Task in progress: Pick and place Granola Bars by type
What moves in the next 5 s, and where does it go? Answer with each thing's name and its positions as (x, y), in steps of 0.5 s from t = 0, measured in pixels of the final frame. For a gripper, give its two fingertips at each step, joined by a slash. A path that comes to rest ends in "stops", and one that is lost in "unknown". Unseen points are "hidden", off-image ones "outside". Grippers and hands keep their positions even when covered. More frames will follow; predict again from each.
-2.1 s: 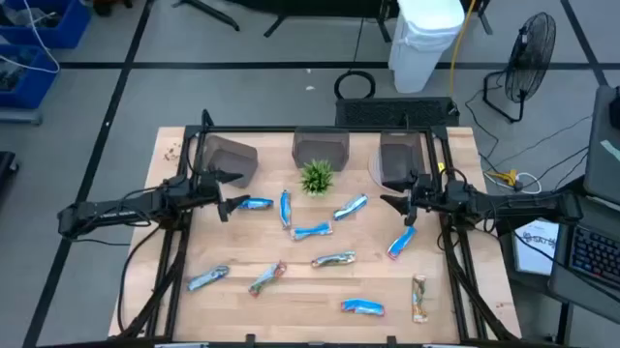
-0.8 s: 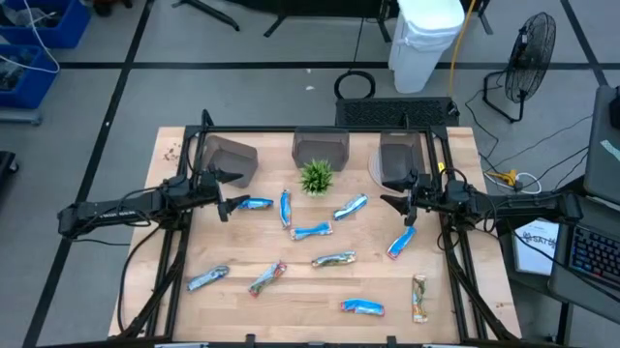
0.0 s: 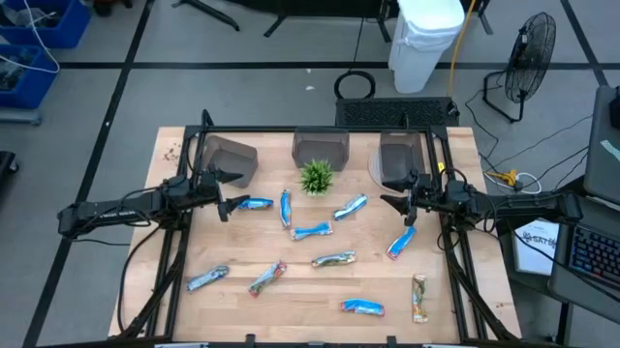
robot's right gripper: (379, 197)/(381, 186) (379, 197)/(381, 185) (379, 197)/(381, 185) (379, 197)/(381, 185) (380, 196)/(381, 185) (379, 197)/(381, 185) (378, 201)/(381, 184) (381, 206)/(381, 185) (382, 193)/(380, 168) (382, 203)/(375, 179) (389, 226)/(377, 207)

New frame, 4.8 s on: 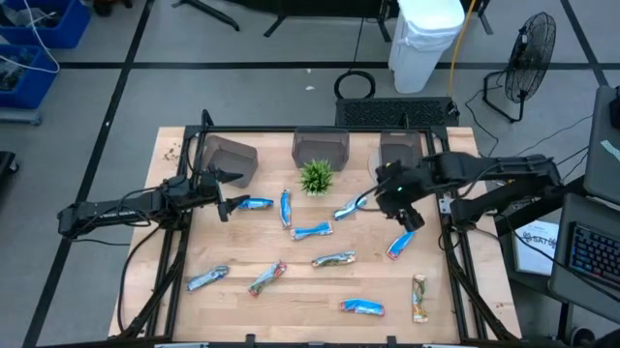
robot's right gripper: (386, 217)/(375, 196) (406, 242)/(392, 225) (410, 248)/(395, 234) (410, 249)/(395, 235) (408, 247)/(398, 237) (404, 243)/(402, 240) (407, 236)/(406, 235) (407, 212)/(407, 212) (407, 170)/(407, 170) (398, 141)/(398, 141) (397, 145)/(397, 145)

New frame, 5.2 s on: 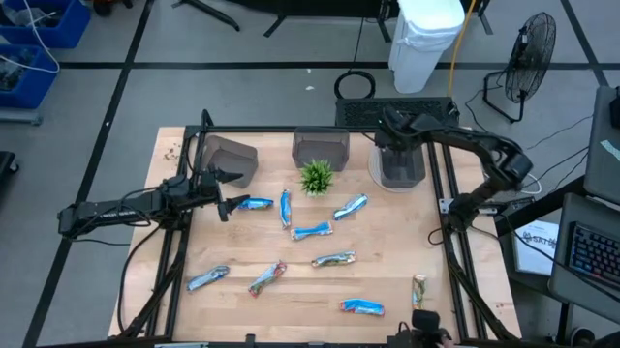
robot's right gripper: (396, 141)/(396, 141) (394, 146)/(394, 145) (393, 145)/(394, 141) (393, 149)/(395, 138) (397, 140)/(401, 125) (415, 144)/(421, 128) (423, 163)/(432, 147) (402, 199)/(408, 183) (387, 236)/(392, 220) (392, 287)/(393, 268) (382, 311)/(381, 290)

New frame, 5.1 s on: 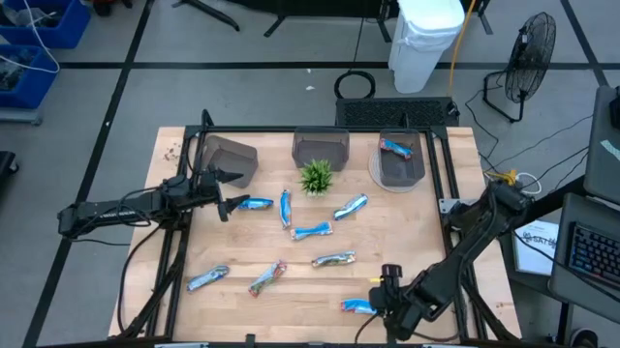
blue granola bar: (362, 306) (362, 306) (362, 306) (363, 305) (366, 277) (378, 235) (396, 185) (399, 153) (397, 148) (396, 153) (396, 158)
robot's right gripper: (378, 313)/(377, 292) (369, 316)/(369, 298) (368, 312)/(368, 297) (368, 306)/(368, 303) (373, 287)/(373, 286) (385, 234)/(385, 234) (406, 185)/(406, 184) (403, 149)/(403, 148) (405, 146)/(405, 146) (402, 161)/(402, 160) (402, 162)/(403, 160)

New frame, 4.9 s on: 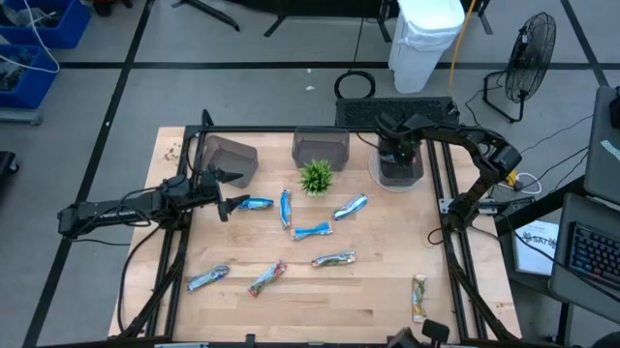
robot's left gripper: (245, 176)/(250, 196) (245, 176)/(250, 196) (245, 176)/(250, 196) (245, 176)/(250, 196) (245, 176)/(250, 196) (245, 176)/(250, 196) (245, 176)/(250, 196) (245, 176)/(250, 196) (245, 176)/(250, 196) (245, 177)/(250, 195) (242, 185)/(237, 211)
robot's right gripper: (406, 161)/(406, 161) (408, 157)/(410, 148) (402, 157)/(407, 144) (394, 139)/(402, 123) (360, 145)/(367, 123) (328, 193)/(328, 166) (314, 228)/(311, 201) (306, 246)/(300, 222) (314, 240)/(313, 214) (315, 237)/(315, 211) (312, 231)/(313, 205)

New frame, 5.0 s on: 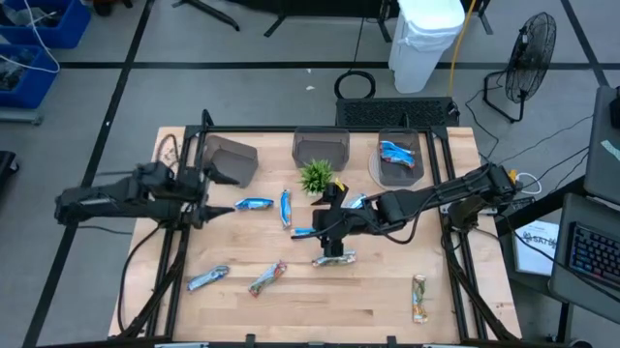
green and red granola bar: (267, 278) (267, 278) (267, 278) (267, 278) (267, 278) (267, 278) (267, 278) (266, 276) (271, 267) (284, 241) (298, 215)
robot's left gripper: (241, 184)/(236, 210) (230, 175)/(209, 196) (244, 216)/(244, 231) (242, 244)/(253, 260) (249, 264)/(265, 277) (260, 278)/(273, 292) (260, 276)/(270, 288) (262, 278)/(264, 281) (276, 282)/(276, 283) (305, 260)/(305, 261) (308, 215)/(308, 215)
robot's right gripper: (311, 231)/(312, 205) (308, 229)/(308, 203) (312, 222)/(313, 196) (315, 207)/(319, 180) (315, 210)/(317, 183) (315, 211)/(317, 184) (315, 211)/(317, 184) (314, 211)/(316, 184) (312, 201)/(317, 174) (301, 202)/(308, 172) (300, 208)/(307, 178)

